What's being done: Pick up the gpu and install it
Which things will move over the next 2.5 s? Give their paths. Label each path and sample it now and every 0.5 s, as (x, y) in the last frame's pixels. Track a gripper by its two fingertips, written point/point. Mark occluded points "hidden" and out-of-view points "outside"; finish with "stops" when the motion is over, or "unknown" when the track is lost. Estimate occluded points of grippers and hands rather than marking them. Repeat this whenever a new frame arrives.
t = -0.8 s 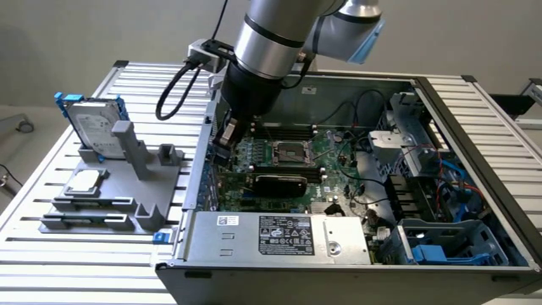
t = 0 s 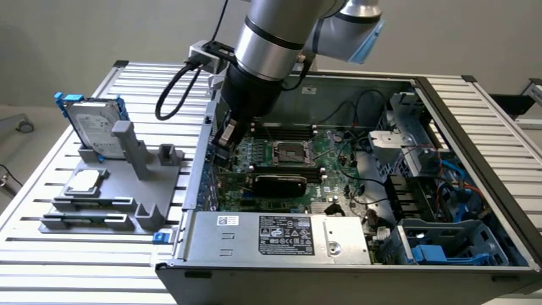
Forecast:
gripper: (221, 163)/(221, 163) (221, 163)/(220, 163) (224, 162)/(224, 163) (231, 162)/(231, 162) (239, 164)/(239, 164) (250, 165)/(250, 165)

